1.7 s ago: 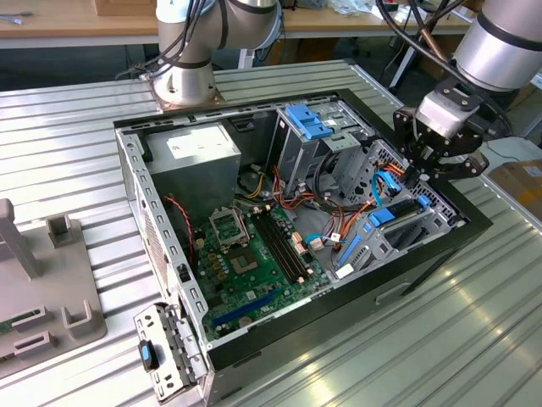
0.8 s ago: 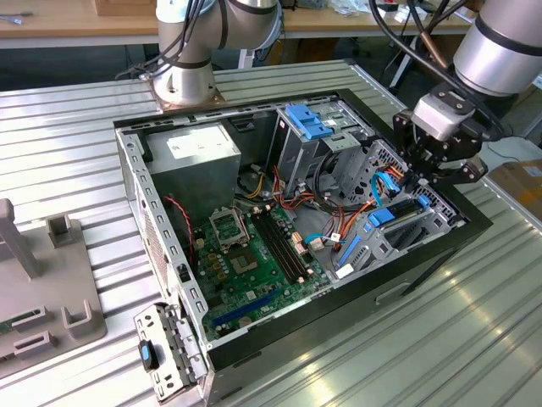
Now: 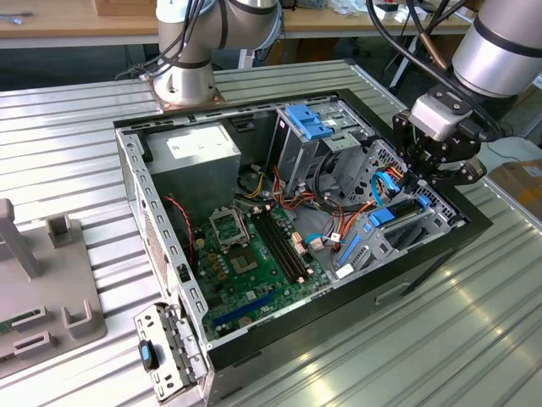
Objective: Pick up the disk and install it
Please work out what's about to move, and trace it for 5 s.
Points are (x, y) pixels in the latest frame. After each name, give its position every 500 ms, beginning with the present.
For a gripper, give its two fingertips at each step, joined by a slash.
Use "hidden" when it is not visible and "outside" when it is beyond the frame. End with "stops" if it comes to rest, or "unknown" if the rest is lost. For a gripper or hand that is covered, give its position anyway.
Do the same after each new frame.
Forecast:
gripper: (409, 185)/(412, 188) (409, 186)/(413, 189) (410, 186)/(413, 190) (410, 189)/(414, 192) (409, 190)/(412, 193) (409, 192)/(412, 196) (408, 194)/(411, 198) stops

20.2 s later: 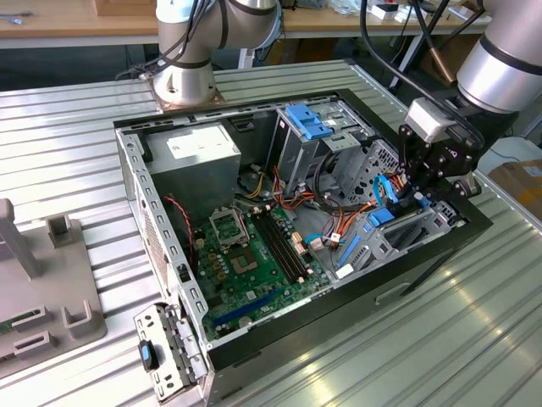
gripper: (407, 197)/(410, 201) (406, 198)/(409, 201) (406, 198)/(409, 202) (406, 199)/(409, 202) (407, 197)/(410, 201) (407, 197)/(410, 201) (405, 199)/(408, 203) (405, 201)/(408, 205) (405, 202)/(408, 205) (403, 199)/(410, 207) (412, 188)/(419, 195)

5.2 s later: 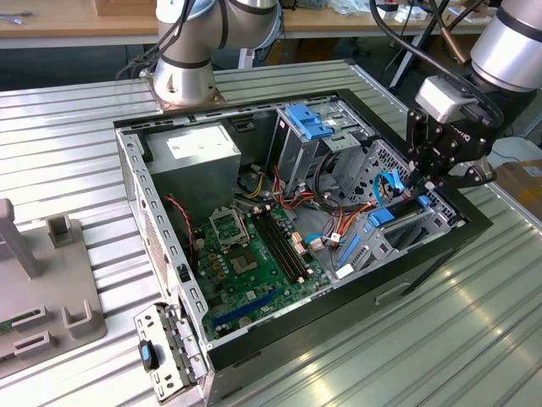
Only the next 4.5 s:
gripper: (414, 185)/(420, 192) (409, 180)/(416, 187) (409, 179)/(415, 187) (408, 179)/(415, 187) (409, 179)/(416, 186) (410, 178)/(416, 186) (408, 181)/(415, 188) (405, 186)/(411, 194) (405, 186)/(412, 194) (401, 183)/(407, 190)

